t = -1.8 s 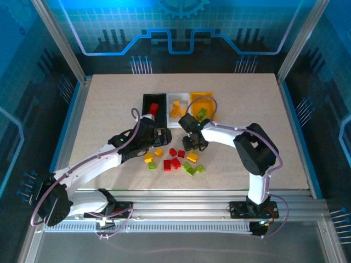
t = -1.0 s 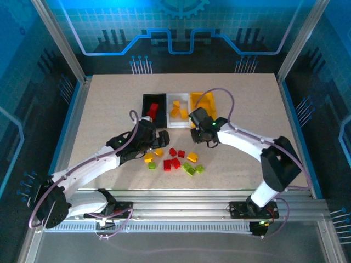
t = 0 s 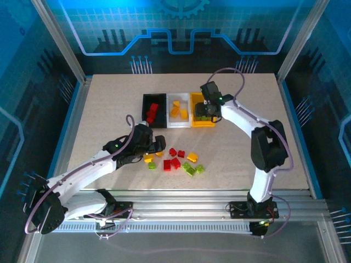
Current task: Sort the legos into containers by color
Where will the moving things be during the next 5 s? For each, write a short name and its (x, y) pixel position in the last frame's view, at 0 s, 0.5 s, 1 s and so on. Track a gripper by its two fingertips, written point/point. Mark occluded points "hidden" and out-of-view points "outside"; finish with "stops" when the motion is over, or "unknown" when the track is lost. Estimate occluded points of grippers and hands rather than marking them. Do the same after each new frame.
yellow lego brick: (149, 157) hidden hidden hidden hidden hidden hidden (178, 117) (178, 117) hidden (178, 117)
robot's left gripper: (142, 145)/(161, 142) (142, 154)/(155, 152) (144, 158)/(154, 157) (146, 156)/(154, 156) (171, 119)/(179, 119) (174, 110)/(187, 109) (167, 119)/(186, 117) (152, 143)/(171, 140) (150, 144)/(169, 141) (144, 148)/(163, 145) (141, 152)/(160, 149)
robot's right gripper: (199, 112)/(211, 111) (197, 130)/(209, 129) (198, 127)/(210, 126) (199, 128)/(211, 127) (204, 131)/(216, 130) (207, 131)/(219, 131) (197, 140)/(210, 137) (189, 162)/(200, 156) (193, 157)/(198, 154) (184, 130)/(189, 128) (178, 110)/(184, 109)

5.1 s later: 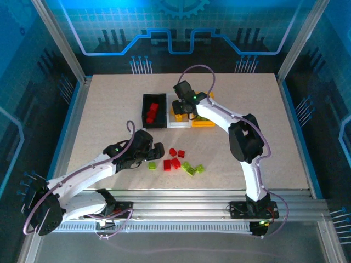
robot's left gripper: (141, 152)/(160, 149) (141, 154)/(161, 152) (154, 149)/(168, 149) (158, 149)/(166, 149) (159, 149)/(165, 149) (171, 111)/(177, 110) (171, 105)/(182, 104) (174, 114)/(193, 115) (158, 137)/(178, 137) (153, 140)/(172, 140) (148, 146)/(167, 145)
robot's right gripper: (177, 108)/(185, 107) (181, 111)/(193, 109) (188, 132)/(200, 129) (192, 131)/(205, 129) (193, 131)/(206, 129) (198, 133)/(211, 131) (200, 136)/(213, 135) (200, 158)/(212, 154) (198, 175)/(209, 170) (198, 173)/(204, 170) (203, 143)/(209, 142)

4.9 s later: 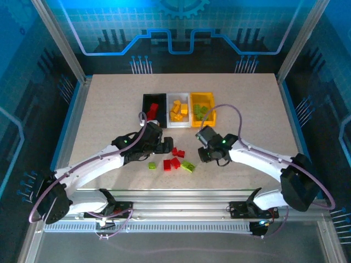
robot's left gripper: (149, 144)/(169, 143) (145, 149)/(165, 148) (142, 152)/(162, 151) (145, 164)/(161, 165) (148, 168)/(157, 169) (145, 166)/(156, 167) (148, 163)/(154, 164) (183, 122)/(189, 123) (197, 105)/(204, 106) (191, 109)/(209, 111) (163, 129)/(183, 130)
robot's right gripper: (203, 155)/(209, 153) (198, 112)/(204, 112) (196, 111)/(208, 110) (197, 133)/(209, 131) (205, 141)/(218, 138) (206, 141)/(219, 139) (206, 141)/(219, 139) (207, 144)/(220, 142) (210, 146)/(223, 144) (209, 148)/(223, 146) (191, 168)/(203, 161)

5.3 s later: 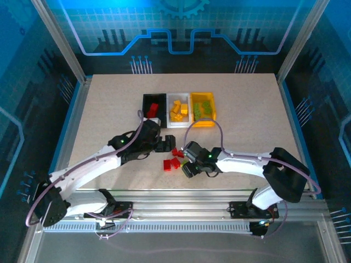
robot's left gripper: (152, 141)/(172, 141) (144, 147)/(164, 146) (143, 149)/(162, 148) (142, 154)/(161, 152) (149, 154)/(169, 154) (179, 161)/(193, 167) (183, 167)/(197, 174) (182, 163)/(193, 169) (181, 160)/(194, 168) (186, 157)/(195, 164) (189, 156)/(194, 160)
robot's right gripper: (187, 169)/(198, 162) (189, 168)/(194, 165) (200, 132)/(206, 130) (198, 107)/(206, 107) (199, 110)/(211, 110) (209, 136)/(222, 136) (217, 139)/(230, 139) (218, 139)/(232, 140) stops

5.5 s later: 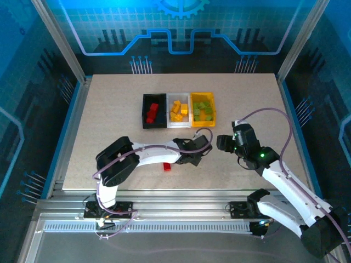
robot's left gripper: (191, 152)/(194, 154) (197, 109)/(202, 110) (198, 104)/(208, 106) (184, 116)/(203, 119) (176, 144)/(190, 147) (180, 148)/(191, 153) (181, 149)/(187, 152) (181, 151)/(186, 154) (174, 138)/(178, 139) (156, 109)/(160, 108) (151, 107)/(163, 107)

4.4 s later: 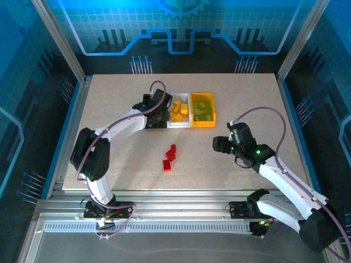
small red lego brick: (173, 148) (173, 148) hidden hidden hidden hidden hidden hidden (159, 113) stops
robot's left gripper: (157, 113)/(162, 113) (152, 106)/(161, 105) (162, 126)/(180, 128) (170, 147)/(180, 150) (171, 150)/(175, 151) (160, 128)/(165, 128) (153, 106)/(161, 105) (152, 119)/(171, 119) (171, 151)/(188, 157) (167, 155)/(179, 160) (169, 156)/(178, 160)

